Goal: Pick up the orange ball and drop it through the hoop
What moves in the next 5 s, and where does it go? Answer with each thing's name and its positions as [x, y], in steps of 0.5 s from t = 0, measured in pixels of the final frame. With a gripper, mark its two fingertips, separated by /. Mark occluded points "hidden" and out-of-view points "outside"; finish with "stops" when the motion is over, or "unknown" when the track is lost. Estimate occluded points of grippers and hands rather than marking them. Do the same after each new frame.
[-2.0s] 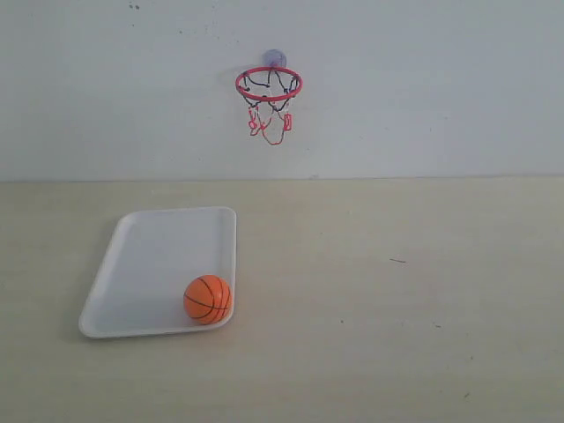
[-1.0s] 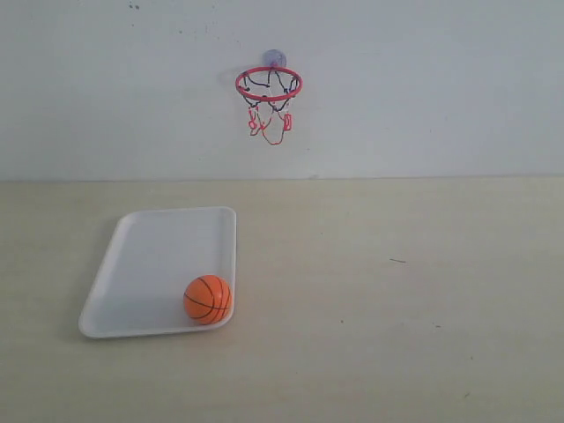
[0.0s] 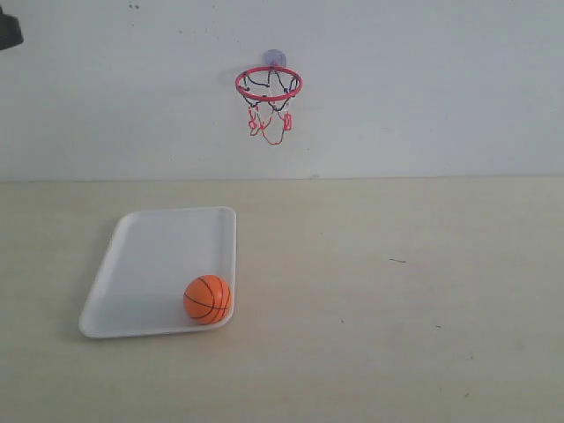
robot's left gripper: [5, 28]/[9, 27] outside [99, 132]/[103, 133] [184, 231]/[196, 230] [182, 245]/[236, 238] [187, 256]/[239, 249] [176, 267]/[229, 279] [179, 270]/[231, 282] [180, 285]/[231, 299] [181, 292]/[232, 306] [193, 292]/[225, 300]

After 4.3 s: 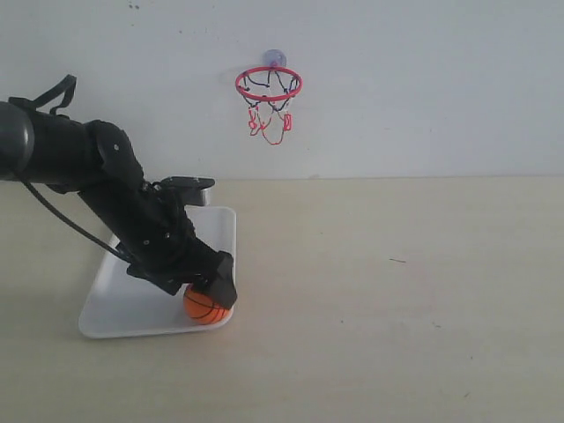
orange mini basketball: [207, 300] [208, 299] [204, 239] [196, 150] [188, 61] [186, 51] [202, 36] [221, 34] [240, 35] [254, 28] [262, 33]
robot's left gripper: [181, 293]/[232, 307] [193, 293]/[225, 301] [192, 287]/[224, 296] [168, 146]/[199, 162] [140, 28]/[179, 46] [165, 69]/[198, 55] [194, 15]/outside [211, 38]/[229, 15] [220, 45]/[243, 29] [243, 30]/[268, 18] [249, 39]/[272, 25]

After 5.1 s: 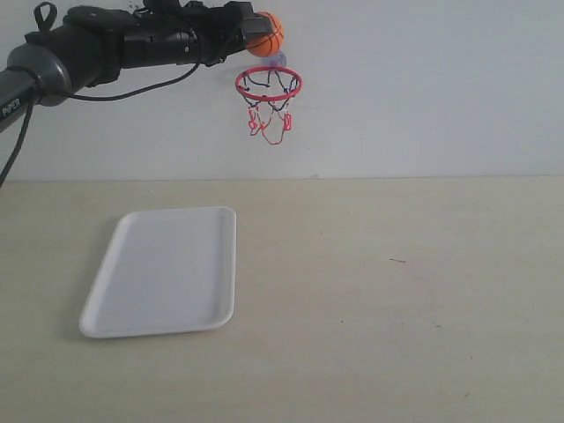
orange mini basketball: [263, 34] [261, 45] [277, 123] [286, 177] [275, 182] [264, 189] [271, 194] [278, 193] stops
robot's left gripper: [249, 39]/[272, 24] [247, 51]/[272, 40] [241, 55]/[275, 43] [219, 47]/[221, 46] [184, 67]/[186, 66] [230, 165]/[231, 163] [182, 123]/[182, 123] outside outside outside outside

